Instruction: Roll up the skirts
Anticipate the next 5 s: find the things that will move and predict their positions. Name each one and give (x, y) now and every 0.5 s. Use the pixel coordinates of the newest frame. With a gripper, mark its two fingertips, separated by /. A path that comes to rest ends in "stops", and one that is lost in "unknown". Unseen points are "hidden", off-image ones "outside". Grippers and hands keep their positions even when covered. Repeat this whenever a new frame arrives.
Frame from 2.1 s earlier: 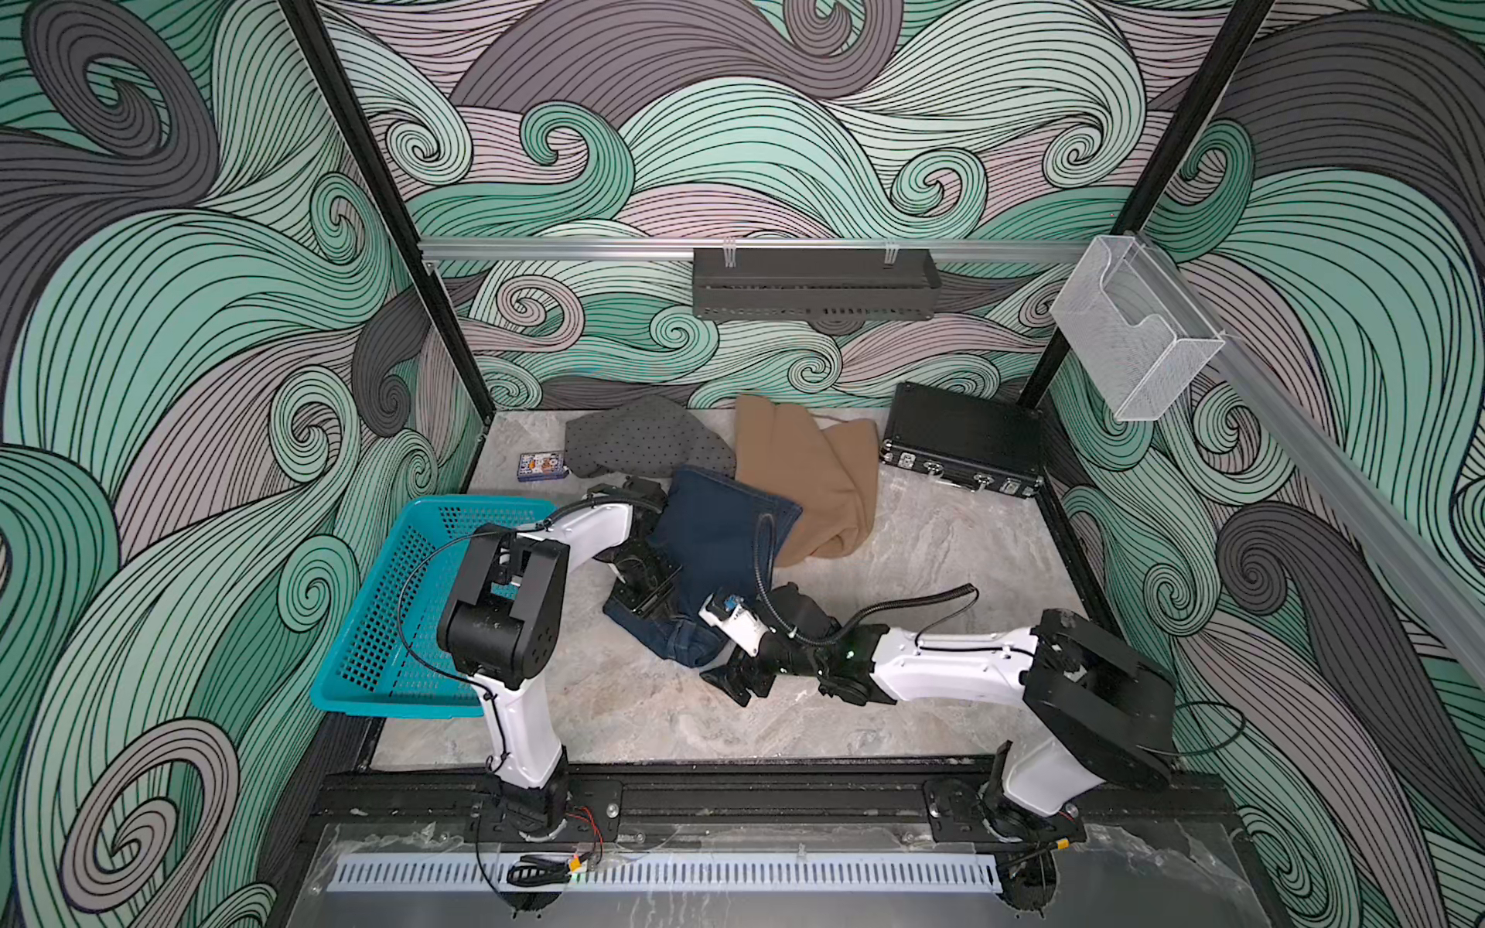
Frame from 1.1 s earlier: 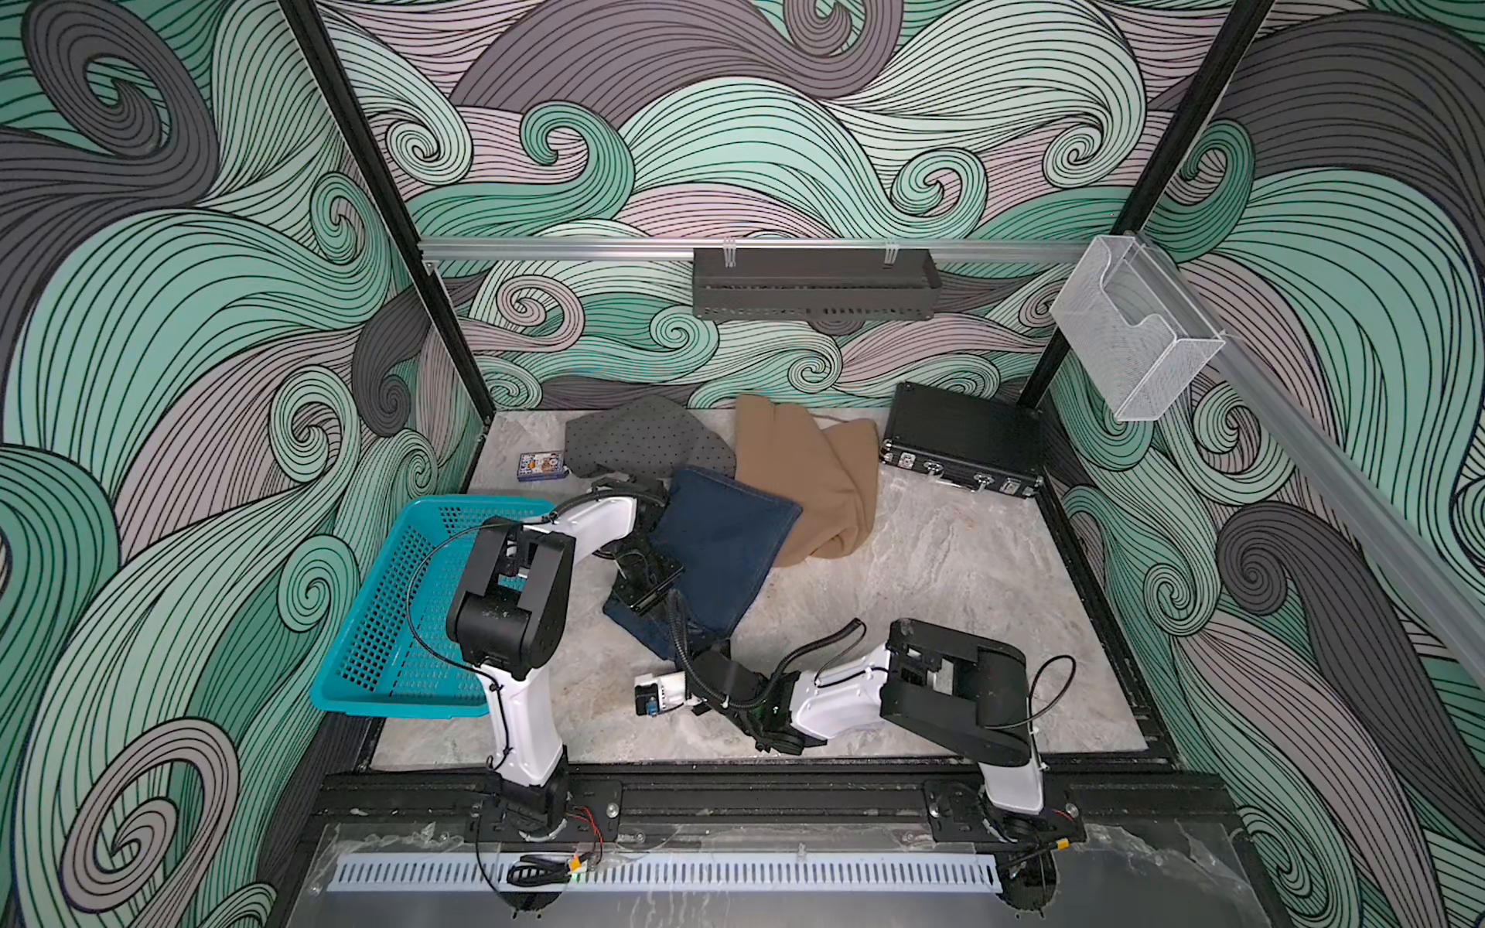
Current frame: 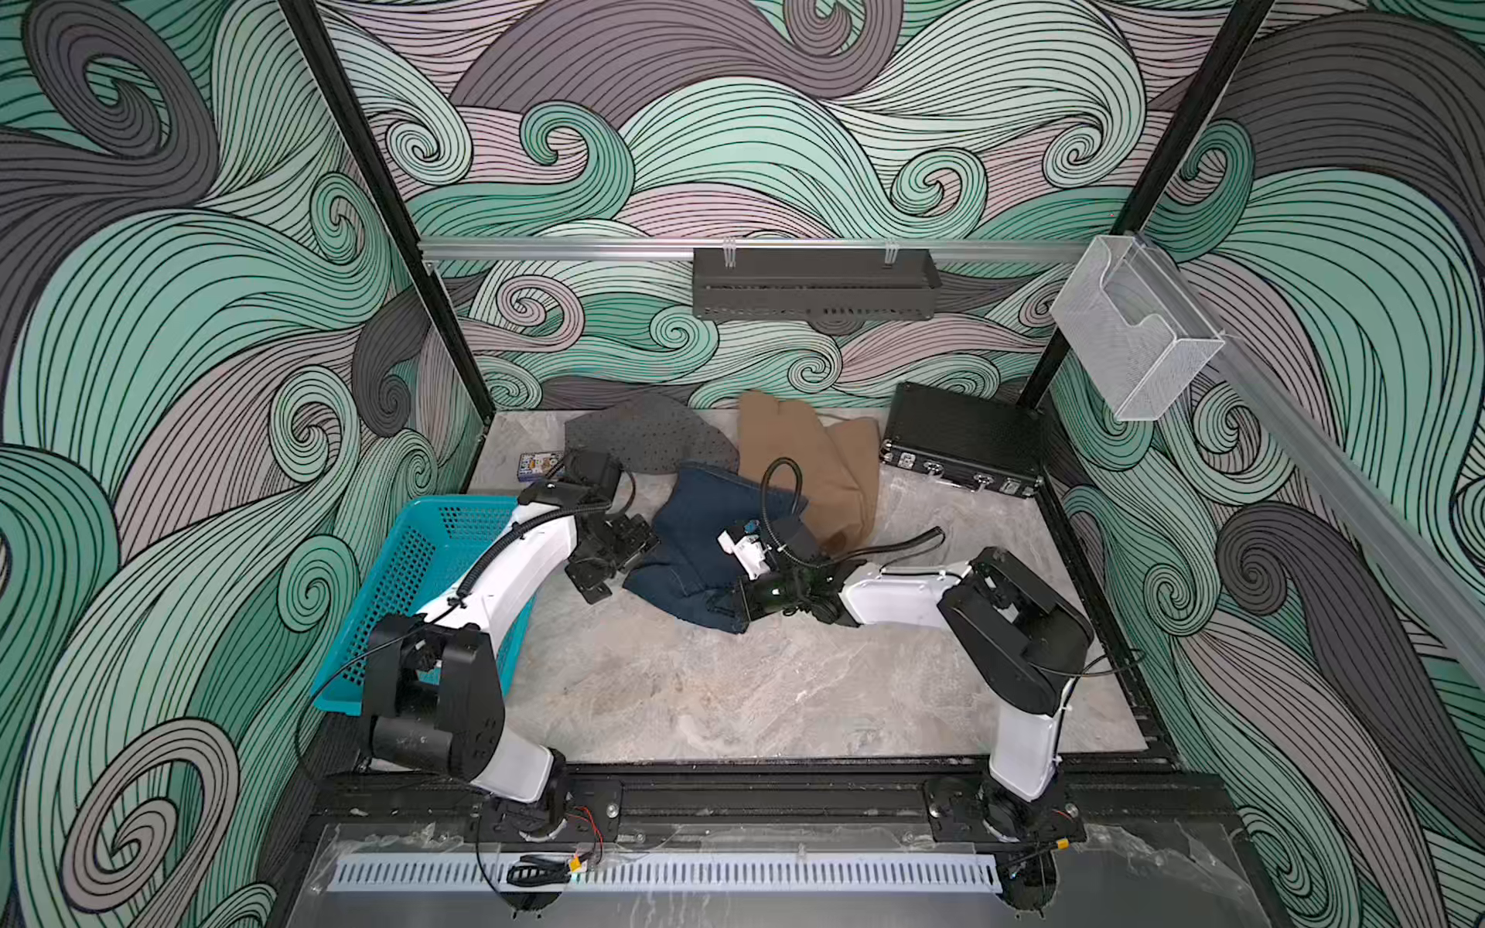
robot's left gripper: (615, 592)/(658, 556) (647, 613)/(687, 578) (657, 586)/(695, 561) (668, 578)/(709, 571) (664, 616)/(706, 602) (670, 601)/(704, 576) (692, 577)/(698, 570) (684, 566)/(691, 559) (657, 577)/(665, 572) stops
robot's right gripper: (709, 606)/(713, 605) (716, 601)/(719, 603) (725, 598)/(728, 601) (732, 597)/(735, 600) (731, 596)/(734, 600) (732, 595)/(735, 598) (733, 587)/(736, 590) (757, 591)/(779, 601) (714, 613)/(741, 577) (693, 647)/(713, 598) (701, 613)/(704, 609)

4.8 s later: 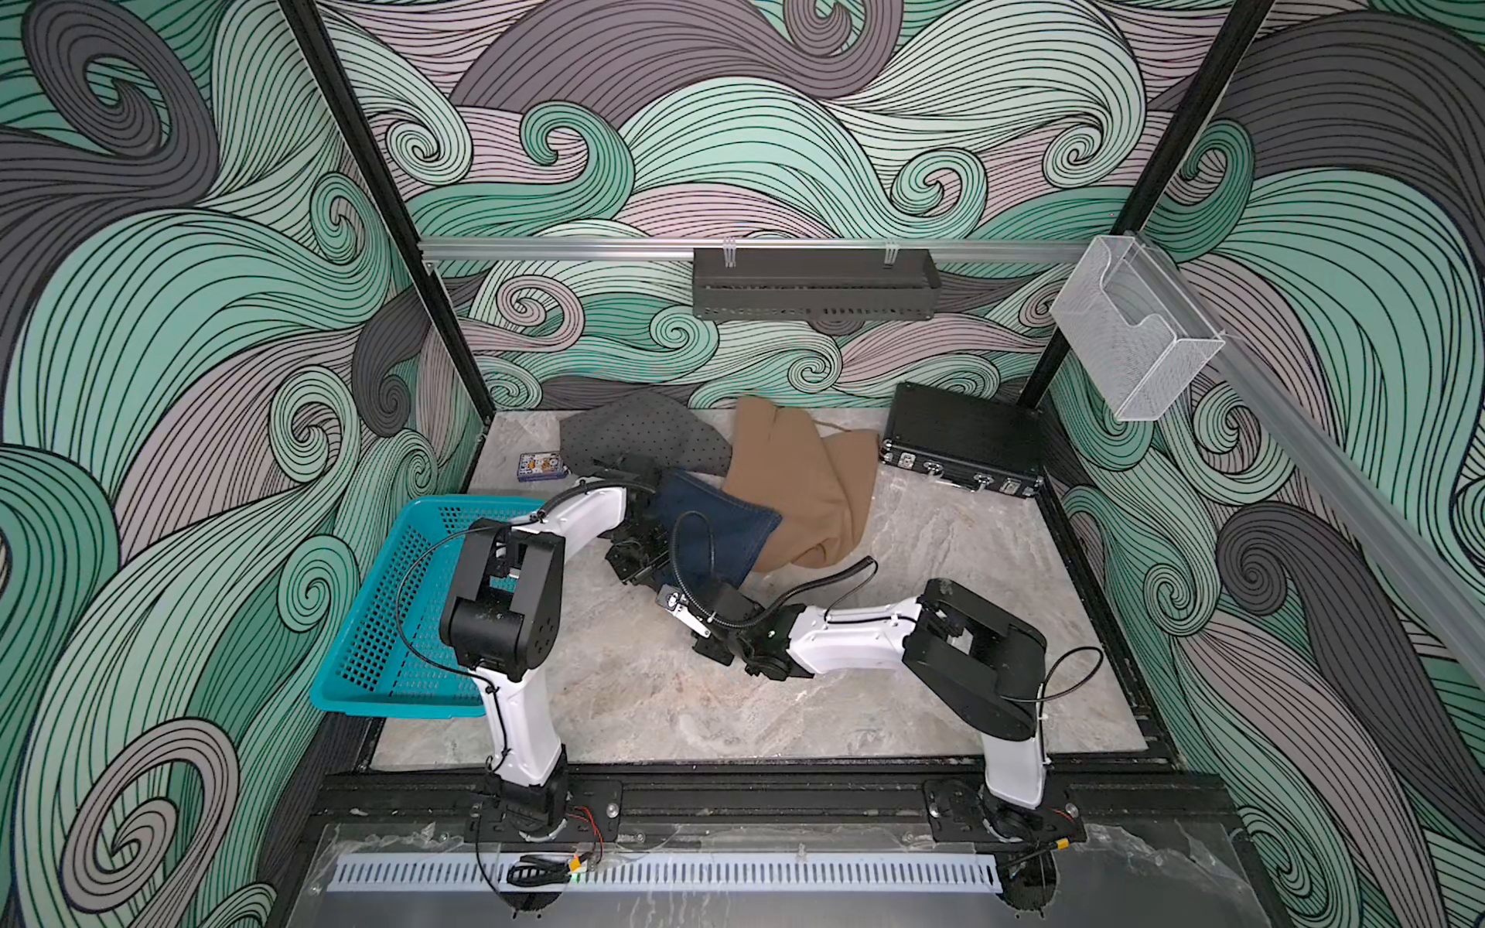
navy blue skirt: (705, 536) (703, 543) (697, 550) (695, 554) (697, 553) (686, 559) (668, 569) stops
robot's left gripper: (659, 588)/(668, 582) (655, 593)/(673, 577) (629, 598)/(668, 567) (647, 615)/(682, 581) (670, 586)/(672, 584) (656, 581)/(659, 579) (630, 590)/(634, 590) (632, 597)/(636, 597) (633, 598)/(637, 598) (642, 582)/(647, 581) (644, 585)/(649, 584)
robot's right gripper: (699, 619)/(705, 606) (699, 616)/(703, 612) (694, 621)/(697, 622) (699, 613)/(702, 616) (700, 609)/(702, 613) (716, 610)/(739, 617) (673, 650)/(710, 612) (635, 682)/(663, 630) (641, 639)/(645, 633) (668, 623)/(670, 620) (663, 663)/(693, 614)

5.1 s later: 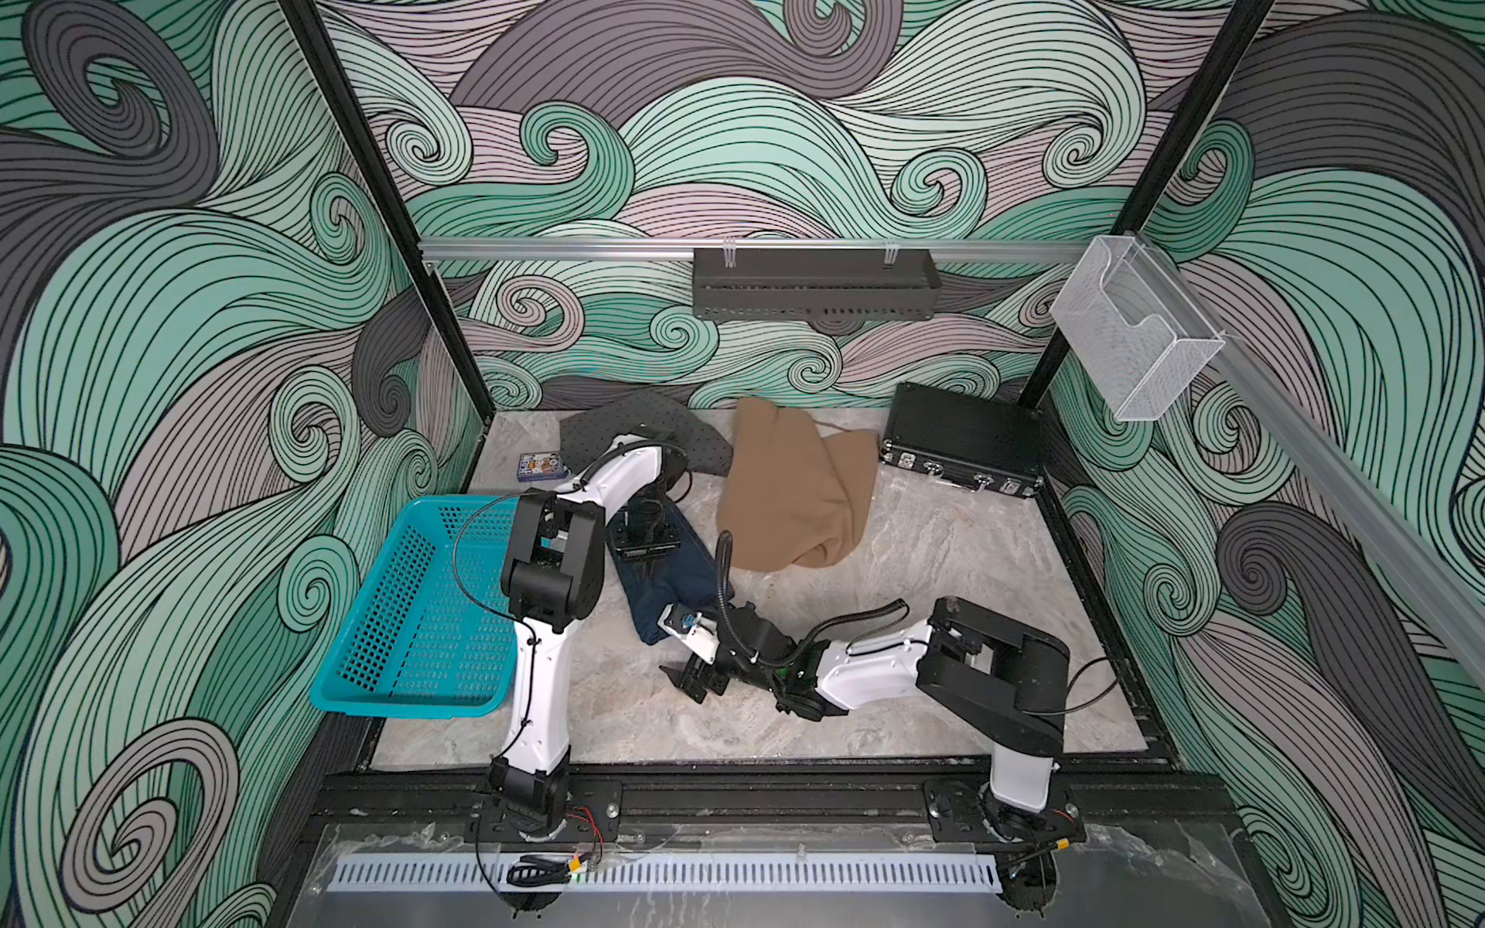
navy blue skirt: (666, 568) (666, 561) (673, 552) (690, 550) (694, 550) (693, 549) (690, 548) (684, 551) stops
robot's left gripper: (644, 584)/(649, 583) (646, 584)/(652, 583) (630, 548)/(670, 535) (639, 555)/(679, 532) (665, 564)/(699, 544) (678, 557)/(684, 554) (666, 555)/(676, 552) (659, 558)/(669, 555) (654, 557)/(668, 553) (633, 543)/(678, 530) (645, 577)/(686, 555)
robot's right gripper: (663, 668)/(690, 612) (640, 640)/(661, 594) (672, 598)/(677, 593) (696, 581)/(701, 579) (700, 580)/(703, 579) (705, 594)/(718, 594) (728, 595)/(747, 597) (695, 568)/(716, 573) stops

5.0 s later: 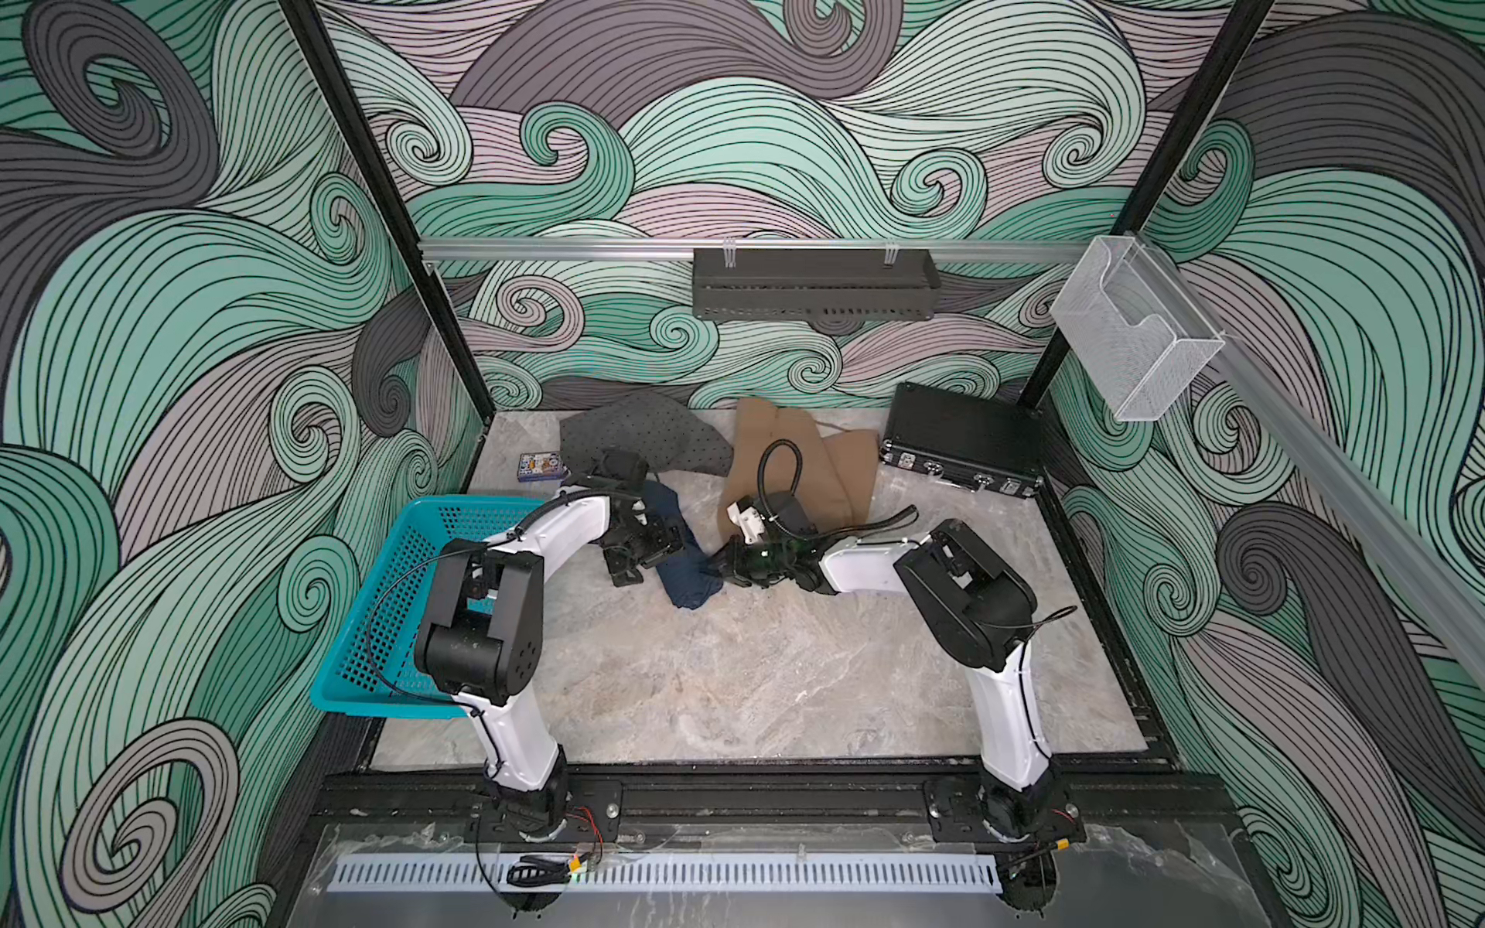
navy blue skirt: (677, 545) (680, 532) (656, 499) (589, 436) (499, 492) (483, 515) (480, 530) (482, 534) stops
robot's left gripper: (645, 577)/(686, 555) (668, 559)/(692, 540) (685, 547)/(694, 539) (604, 457)/(613, 445) (529, 502)/(530, 487) (506, 523)/(502, 509) (513, 546)/(508, 533) (527, 577)/(512, 530) (509, 598)/(501, 542) (478, 596)/(485, 533) (586, 520)/(629, 479)
robot's right gripper: (705, 568)/(708, 570) (708, 559)/(711, 560) (717, 554)/(721, 555) (758, 568)/(777, 571) (750, 605)/(770, 603) (737, 627)/(757, 620) (728, 632)/(748, 622) (728, 632)/(748, 622) (740, 617)/(765, 608) (822, 514)/(855, 523) (764, 537)/(802, 536)

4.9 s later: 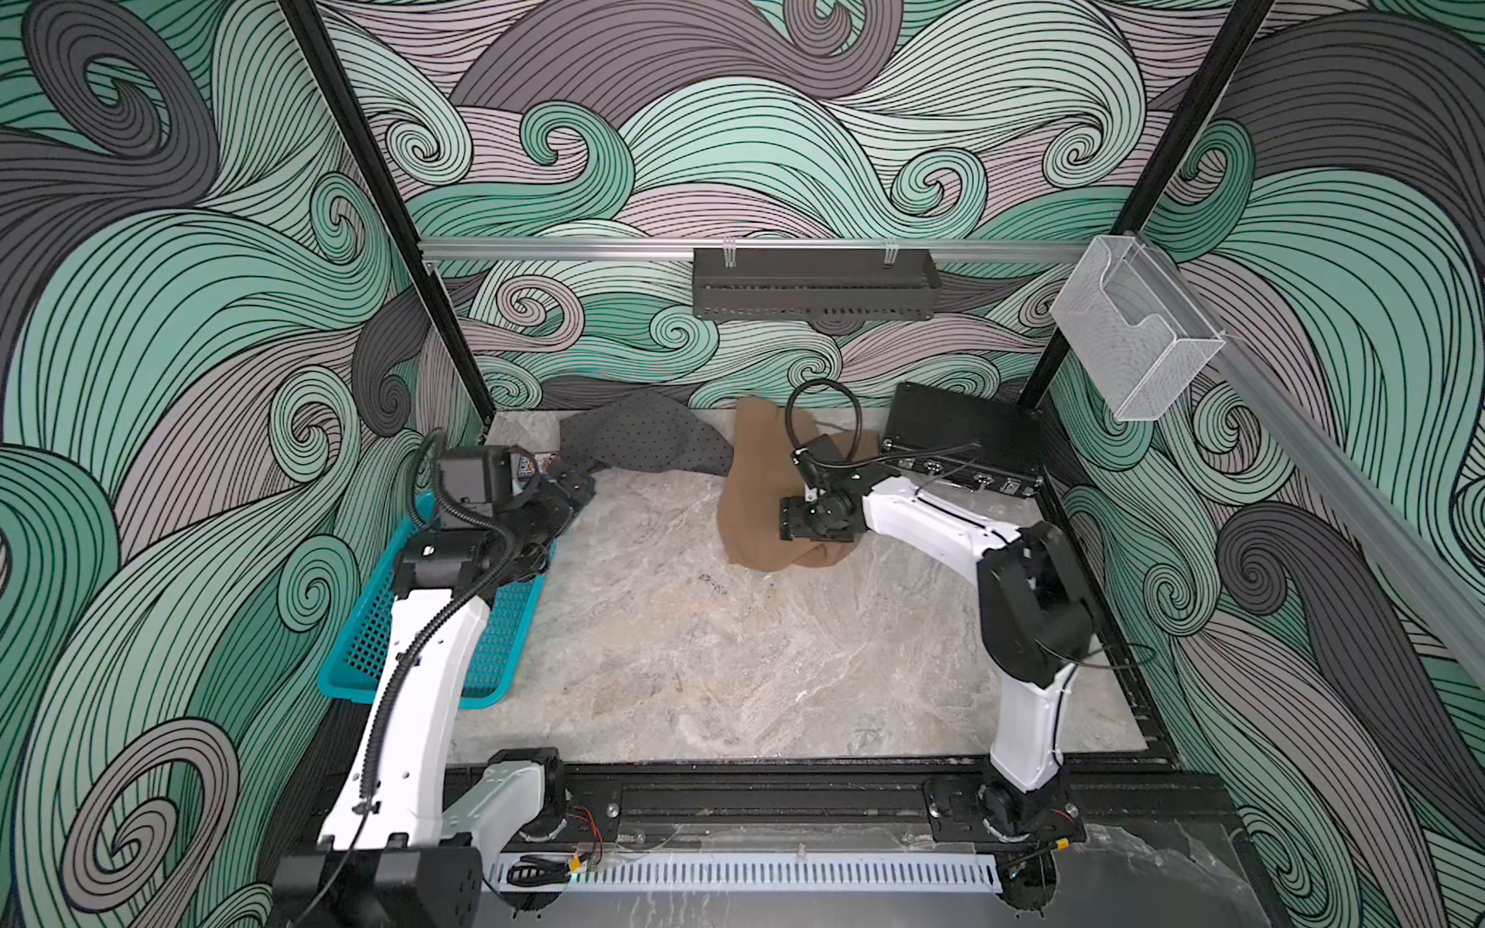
brown skirt: (796, 487) (794, 497) (794, 580) (792, 584) (786, 571) (764, 577) (739, 587) (729, 592) (731, 592) (752, 607) (773, 622)
robot's left gripper: (554, 530)/(591, 481) (618, 559)/(667, 532) (683, 613)/(735, 594) (733, 655)/(735, 655) (733, 520)/(734, 519) (690, 457)/(691, 456) (668, 483)/(716, 459) (618, 628)/(672, 600) (648, 626)/(649, 625) (673, 547)/(700, 532) (797, 525)/(843, 519)
robot's right gripper: (781, 528)/(820, 530) (764, 567)/(767, 566) (780, 629)/(797, 629) (844, 646)/(866, 650) (845, 586)/(846, 587) (803, 557)/(804, 556) (857, 570)/(884, 582) (816, 551)/(861, 556) (840, 569)/(842, 569) (883, 628)/(890, 631) (886, 645)/(916, 663)

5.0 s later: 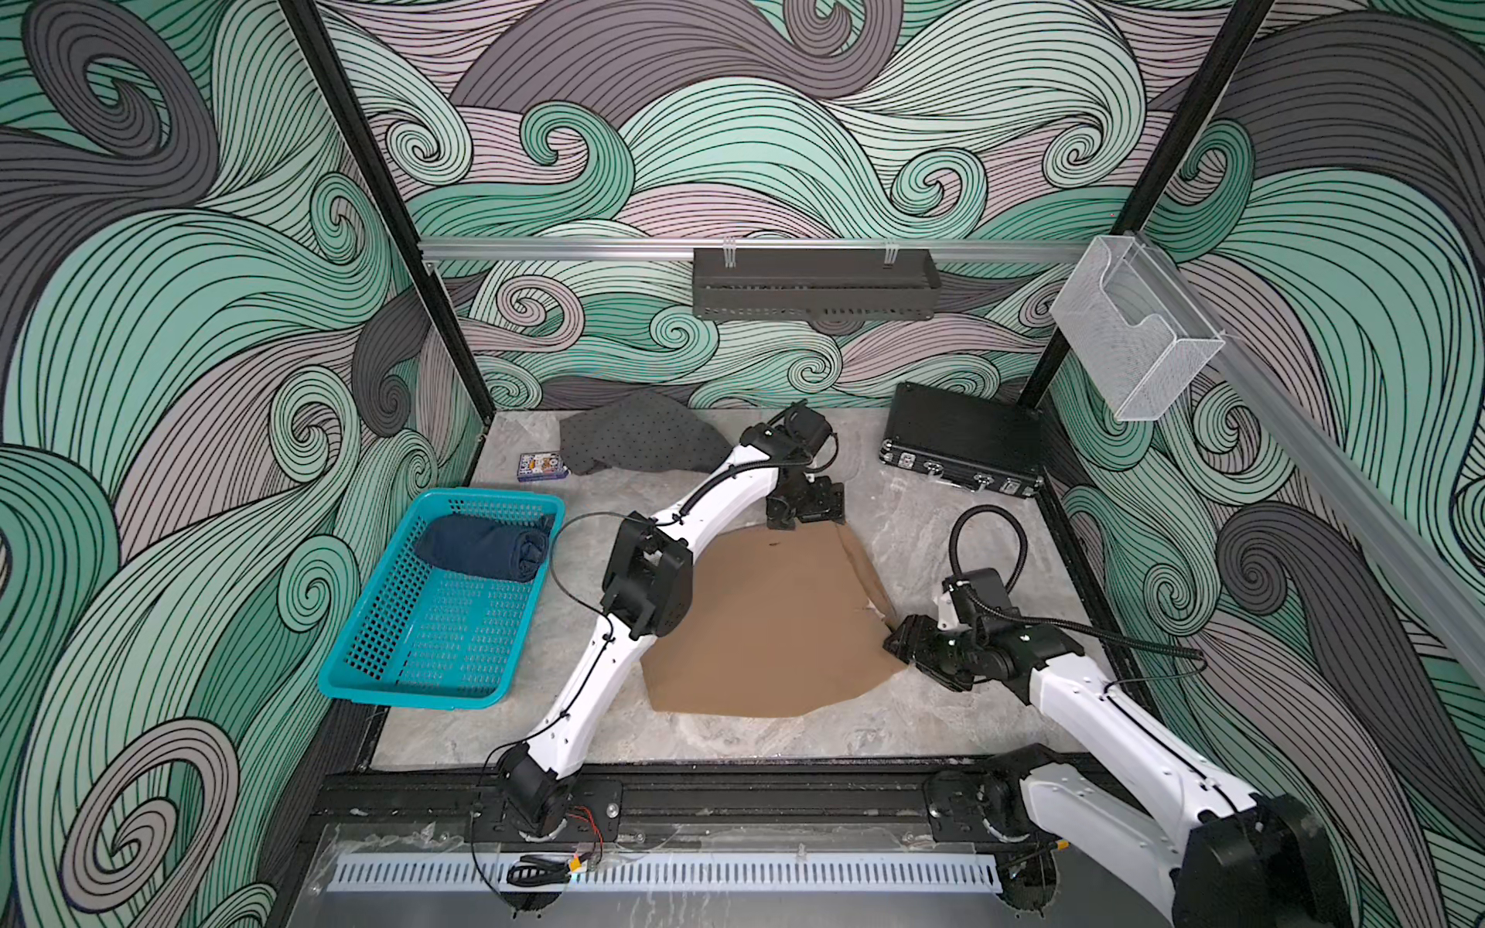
brown skirt: (773, 622) (773, 622) (773, 622) (718, 522) (693, 508) (708, 536) (736, 556) (764, 577) (774, 583) (778, 591) (744, 586)
robot's left gripper: (797, 525)/(843, 519) (803, 524)/(844, 523) (818, 519)/(819, 519) (670, 378)/(672, 378) (651, 361)/(653, 361) (740, 476)/(789, 472) (630, 481)/(686, 470) (639, 532)/(680, 523) (662, 508)/(663, 507) (646, 482)/(647, 482) (591, 486)/(619, 457)
robot's right gripper: (886, 645)/(916, 663) (888, 654)/(920, 671) (885, 649)/(887, 650) (790, 588)/(791, 588) (774, 582)/(775, 581) (896, 597)/(916, 613) (893, 587)/(921, 606) (892, 620)/(927, 641) (902, 618)/(909, 623) (923, 602)/(926, 604) (884, 566)/(917, 585)

